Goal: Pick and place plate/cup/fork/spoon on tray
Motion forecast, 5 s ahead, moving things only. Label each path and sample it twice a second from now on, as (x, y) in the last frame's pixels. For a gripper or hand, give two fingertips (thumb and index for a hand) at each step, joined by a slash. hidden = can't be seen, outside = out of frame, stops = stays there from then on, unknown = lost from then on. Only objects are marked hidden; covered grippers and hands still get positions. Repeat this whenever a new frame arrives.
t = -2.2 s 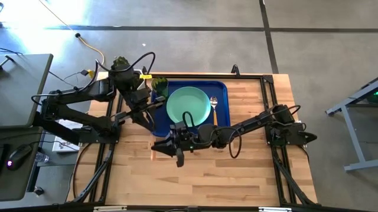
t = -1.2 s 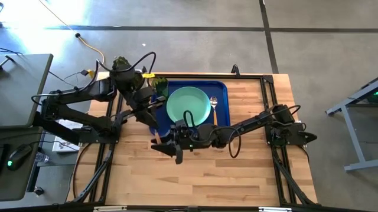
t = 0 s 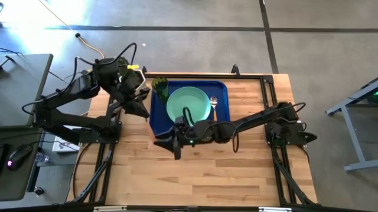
fork with orange handle: (148, 123) (156, 108) (157, 99) (157, 96) (157, 96) (163, 95) (169, 97) (170, 97) (170, 97) (170, 98) (173, 96)
robot's left gripper: (149, 117)/(149, 117) (158, 104)/(158, 104) (159, 93)/(159, 93) (158, 89)/(158, 89) (157, 89)/(157, 89) (163, 89)/(163, 89) (170, 91)/(170, 91) (172, 91)/(172, 91) (171, 91)/(171, 91) (172, 95)/(174, 96) (172, 97)/(175, 99)
robot's right gripper: (154, 142)/(155, 137) (162, 137)/(165, 132) (176, 130)/(180, 125) (176, 129)/(181, 122) (165, 115)/(171, 107) (165, 110)/(171, 102) (167, 104)/(174, 96) (169, 100)/(172, 96) (170, 99)/(170, 98) stops

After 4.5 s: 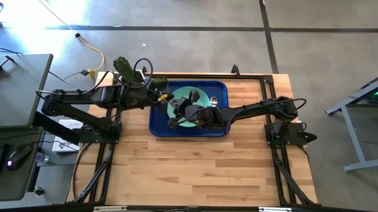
fork with orange handle: (170, 98) (173, 96) (179, 92) (187, 87) (207, 68) (219, 79) (220, 101) (220, 107) stops
robot's left gripper: (172, 95)/(174, 96) (172, 97)/(175, 99) (171, 94)/(174, 96) (165, 91)/(168, 94) (157, 86)/(159, 91) (149, 81)/(151, 87) (145, 83)/(148, 88) (144, 80)/(146, 85) (142, 76)/(145, 81) stops
robot's right gripper: (170, 100)/(170, 99) (171, 101)/(172, 100) (175, 98)/(176, 97) (184, 86)/(185, 86) (204, 70)/(205, 70) (214, 81)/(215, 81) (218, 102)/(219, 102) (219, 107)/(220, 107) (218, 111)/(219, 111) stops

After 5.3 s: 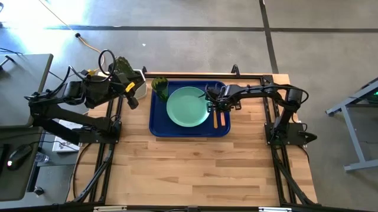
robot's left gripper: (141, 76)/(144, 81) (141, 76)/(144, 80) (140, 74)/(143, 79) (140, 74)/(143, 79) (140, 74)/(143, 79) (137, 76)/(140, 81) (129, 85)/(131, 89) (144, 105)/(145, 109) (143, 107)/(143, 111) (149, 117)/(149, 120) (149, 118)/(149, 120)
robot's right gripper: (220, 110)/(221, 110) (220, 112)/(221, 112) (219, 113)/(221, 113) (219, 113)/(222, 113) (220, 109)/(222, 109) (209, 100)/(212, 99) (197, 79)/(200, 78) (192, 65)/(195, 64) (180, 61)/(183, 60) (190, 59)/(193, 57) (219, 60)/(222, 58)

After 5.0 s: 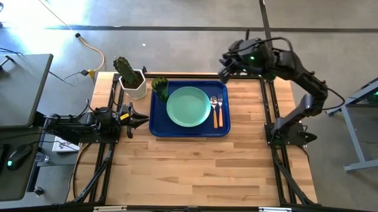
robot's right gripper: (219, 60)/(222, 58) (221, 78)/(223, 75) (229, 97)/(230, 94) (235, 111)/(236, 108) (240, 113)/(240, 111) (237, 115)/(237, 112) stops

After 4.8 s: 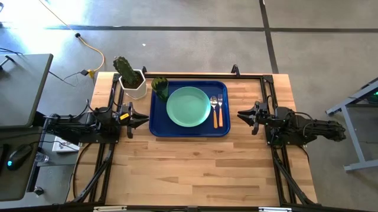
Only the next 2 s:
human hand: outside (1, 165)/(8, 157) (5, 160)/(18, 147) stops

